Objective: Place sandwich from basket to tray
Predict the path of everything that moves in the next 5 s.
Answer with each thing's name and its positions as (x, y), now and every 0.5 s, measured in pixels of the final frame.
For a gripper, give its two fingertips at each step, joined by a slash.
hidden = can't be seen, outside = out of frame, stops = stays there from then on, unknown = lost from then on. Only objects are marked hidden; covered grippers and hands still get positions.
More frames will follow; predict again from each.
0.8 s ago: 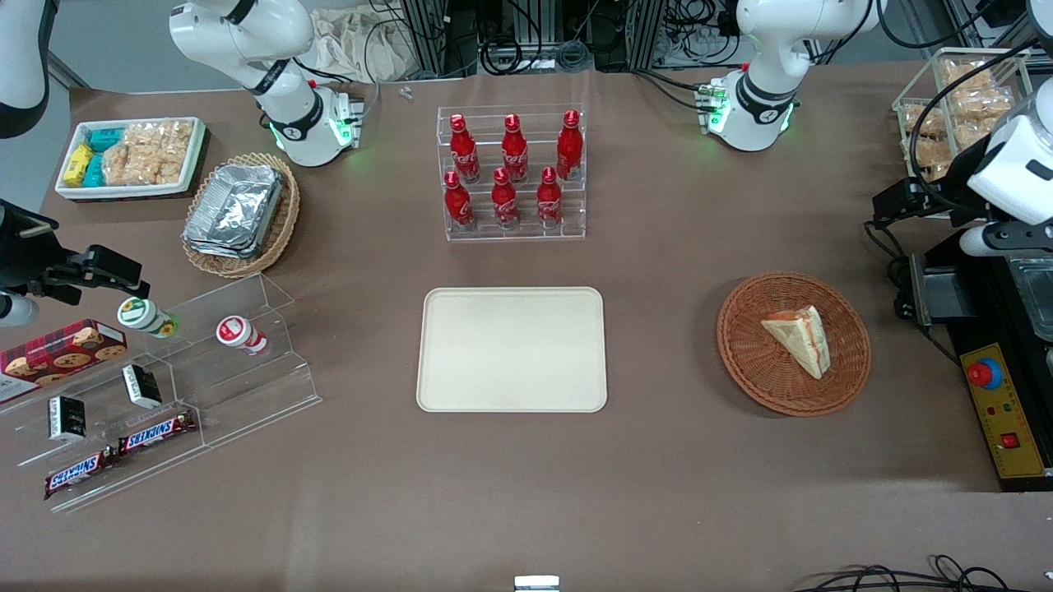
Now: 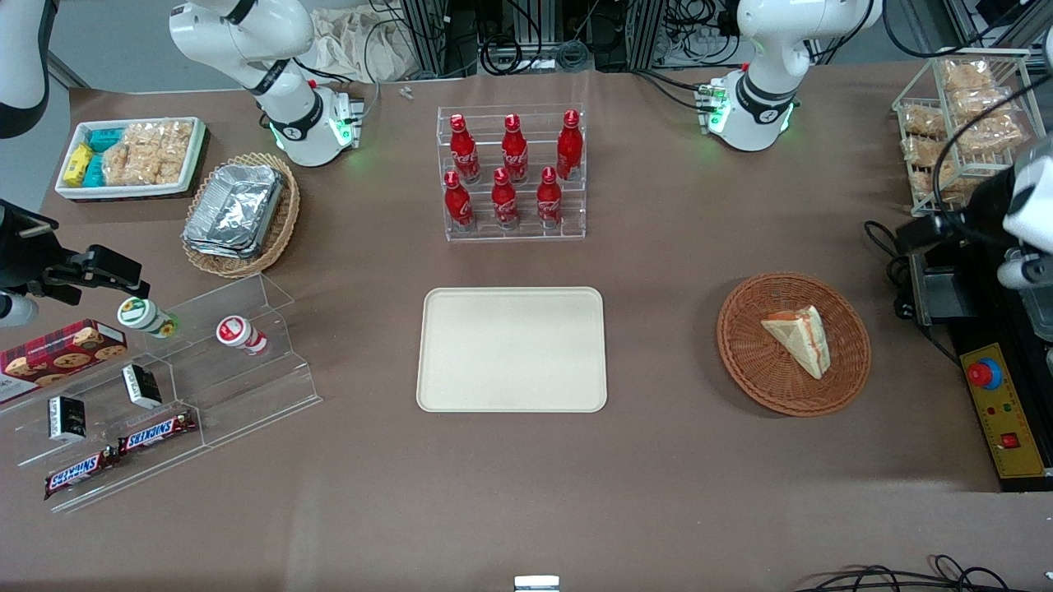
wrapped triangular sandwich: (800, 339) (800, 339) (800, 339) (800, 339) (800, 340) (809, 337) (801, 328) (741, 312) (651, 332) (582, 347) (580, 347)
gripper: (901, 260)/(963, 248) (845, 318)/(885, 293) (799, 331)/(832, 304) (793, 335)/(826, 307) (784, 346)/(812, 319) (782, 340)/(794, 330) (816, 314)/(825, 308) (727, 298)/(737, 295) (624, 316)/(635, 317) (576, 325)/(585, 327) (565, 330)/(587, 333)

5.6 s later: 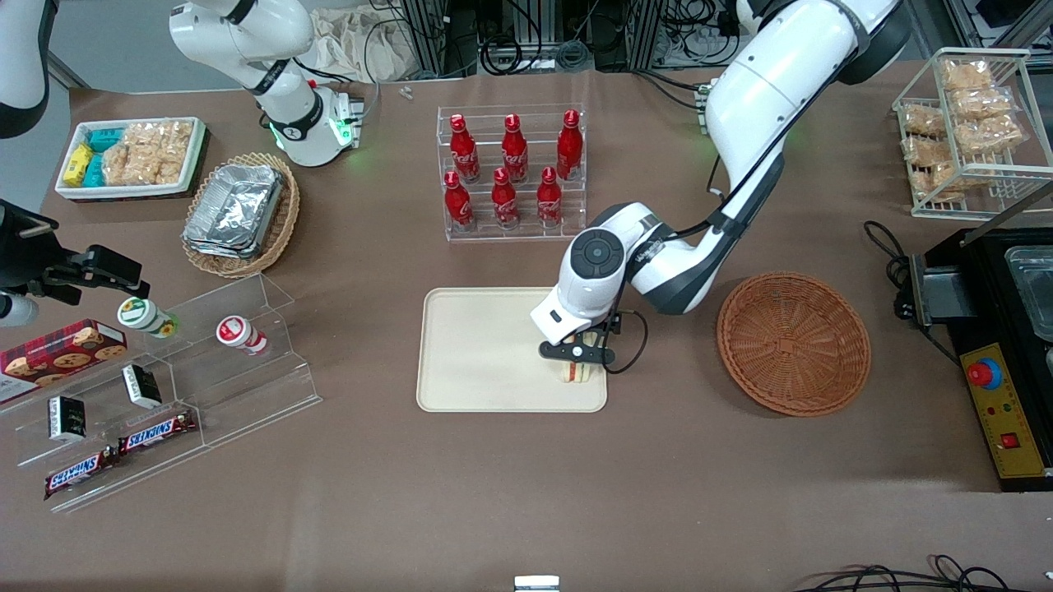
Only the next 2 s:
gripper: (552, 332)/(596, 337) (610, 342)/(664, 340) (692, 337)/(753, 332) (788, 312)/(851, 308) (874, 260)/(942, 261)

